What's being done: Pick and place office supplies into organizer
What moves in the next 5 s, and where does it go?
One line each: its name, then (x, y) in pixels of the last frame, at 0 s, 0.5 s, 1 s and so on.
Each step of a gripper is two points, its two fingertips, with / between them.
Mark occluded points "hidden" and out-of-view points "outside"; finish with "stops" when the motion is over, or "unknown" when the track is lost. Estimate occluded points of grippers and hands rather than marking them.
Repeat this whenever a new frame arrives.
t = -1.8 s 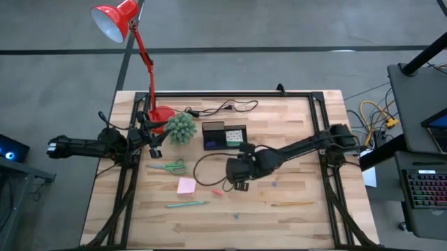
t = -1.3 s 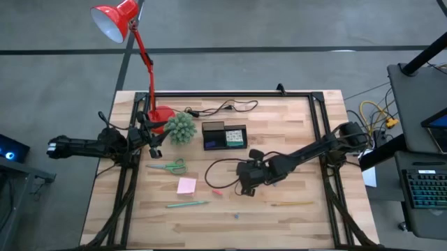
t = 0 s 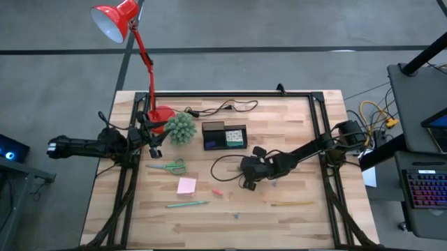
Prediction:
green eraser cap: (242, 169) (242, 169) (242, 169) (242, 169) (242, 169) (242, 169) (241, 169) (240, 169) (234, 167) (226, 159) (220, 149)
robot's right gripper: (242, 170)/(244, 164) (243, 170)/(245, 164) (242, 170)/(244, 165) (242, 172)/(244, 167) (243, 171)/(244, 167) (243, 170)/(244, 169) (243, 170)/(244, 169) (242, 170)/(242, 169) (237, 168)/(237, 167) (228, 160)/(229, 159) (221, 152)/(221, 151)

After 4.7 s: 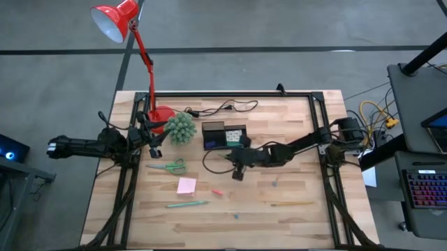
green eraser cap: (223, 155) (218, 145) (217, 143) (215, 140) hidden hidden hidden hidden hidden hidden hidden
robot's right gripper: (225, 157)/(226, 156) (220, 146)/(220, 146) (215, 141)/(215, 140) (217, 141)/(217, 140) (213, 144)/(213, 144) (213, 142)/(213, 141) stops

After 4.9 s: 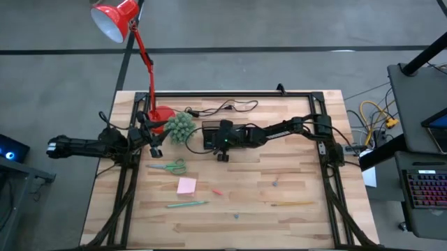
robot's right gripper: (213, 143)/(213, 140) (212, 144)/(213, 137) (210, 143)/(211, 137) (209, 156)/(211, 150) (214, 181)/(214, 174) (216, 188)/(217, 181) (219, 194)/(221, 186) (218, 195)/(221, 185) (219, 197)/(221, 187) (217, 191)/(219, 183) (218, 191)/(219, 186)

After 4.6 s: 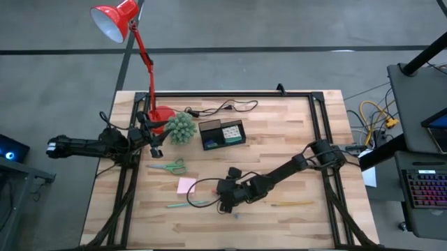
robot's right gripper: (217, 191)/(219, 183) (218, 190)/(219, 187) (219, 189)/(219, 188) (214, 185)/(215, 184) (212, 166)/(213, 166) (213, 150)/(213, 149) (214, 143)/(214, 142) (214, 141)/(214, 141) (214, 143)/(214, 142) (214, 140)/(214, 139) (214, 140)/(214, 138)

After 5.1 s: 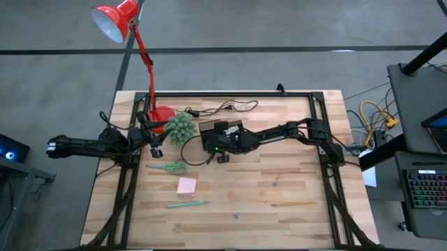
robot's right gripper: (214, 140)/(214, 137) (214, 141)/(214, 135) (214, 141)/(214, 134) (214, 140)/(214, 133) (230, 145)/(233, 139) (254, 169)/(258, 164) (269, 181)/(274, 177) (279, 181)/(284, 179) (270, 181)/(274, 180) (272, 183)/(276, 182) (275, 183)/(280, 183)

